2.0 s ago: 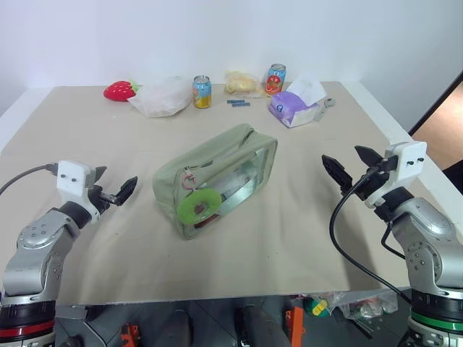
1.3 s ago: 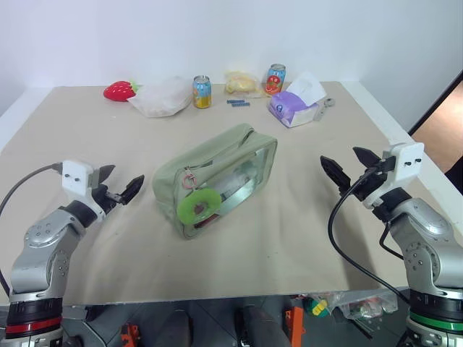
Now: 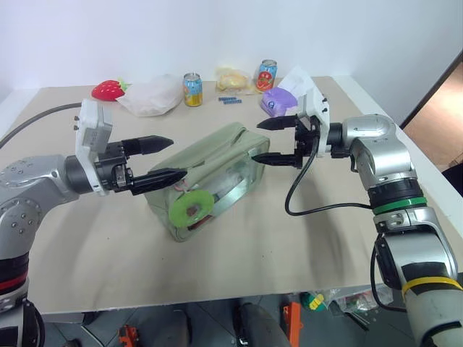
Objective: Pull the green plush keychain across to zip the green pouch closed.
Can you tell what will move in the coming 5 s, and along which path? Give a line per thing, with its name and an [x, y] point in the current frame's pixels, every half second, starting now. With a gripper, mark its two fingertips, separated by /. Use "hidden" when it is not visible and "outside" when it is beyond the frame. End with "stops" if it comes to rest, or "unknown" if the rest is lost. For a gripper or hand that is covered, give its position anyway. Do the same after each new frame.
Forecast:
green pouch with clear window: [206, 179] [205, 179] [216, 155] [220, 163] stops
green plush ring keychain: [191, 207] [190, 205] [171, 160] [174, 168] [175, 169] [175, 169] [176, 168] [177, 168] [180, 167] [179, 166] [183, 166]
left gripper: [174, 142]/[187, 172] [174, 141]/[189, 169] [174, 137]/[190, 166] [171, 133]/[187, 159] [165, 141]/[181, 162] [159, 152]/[173, 167] [154, 164]/[165, 172] [159, 168]/[167, 172] [163, 168]/[168, 170] [159, 169]/[174, 175] [166, 165]/[176, 167]
right gripper: [256, 126]/[251, 158] [245, 129]/[242, 150] [258, 134]/[251, 143] [262, 144]/[256, 153] stops

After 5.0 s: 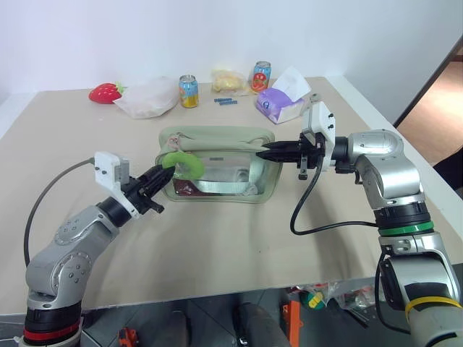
green plush ring keychain: [183, 166] [194, 145] [205, 125] stops
left gripper: [166, 165]/[176, 167] [177, 144]/[185, 146] [188, 124]/[195, 126] [164, 120]/[186, 142] [161, 146]/[183, 163] [161, 152]/[174, 156] stops
right gripper: [261, 145]/[255, 154] [261, 145]/[255, 154] [261, 145]/[255, 154] [260, 145]/[254, 154] [259, 145]/[253, 154] [249, 130]/[243, 148] [226, 90]/[217, 124] [221, 107]/[215, 140] [218, 109]/[211, 138] [217, 112]/[209, 138] [215, 111]/[207, 135]

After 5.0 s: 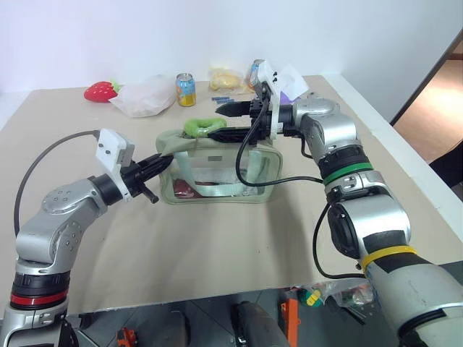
green pouch with clear window: [219, 166] [219, 165] [217, 157] [214, 147] [216, 151] [218, 154] [213, 155] stops
green plush ring keychain: [205, 128] [199, 119] [204, 110] [220, 100] [222, 90] [224, 80] [248, 83] [299, 98] [290, 144] [277, 159] [273, 163]
left gripper: [163, 153]/[174, 157] [163, 153]/[175, 156] [164, 147]/[176, 149] [166, 141]/[177, 143] [168, 146]/[179, 148] [169, 152]/[182, 154] [162, 153]/[174, 155] [161, 150]/[174, 153] [164, 150]/[176, 153] [151, 140]/[168, 147] [130, 129]/[154, 137]
right gripper: [215, 111]/[207, 135] [211, 115]/[205, 125] [219, 107]/[213, 115] [236, 96]/[228, 105] [238, 85]/[230, 94] [240, 74]/[231, 84] [263, 80]/[255, 88] [311, 97]/[303, 103] [294, 141]/[287, 146] [296, 150]/[281, 160] [313, 143]/[290, 160]

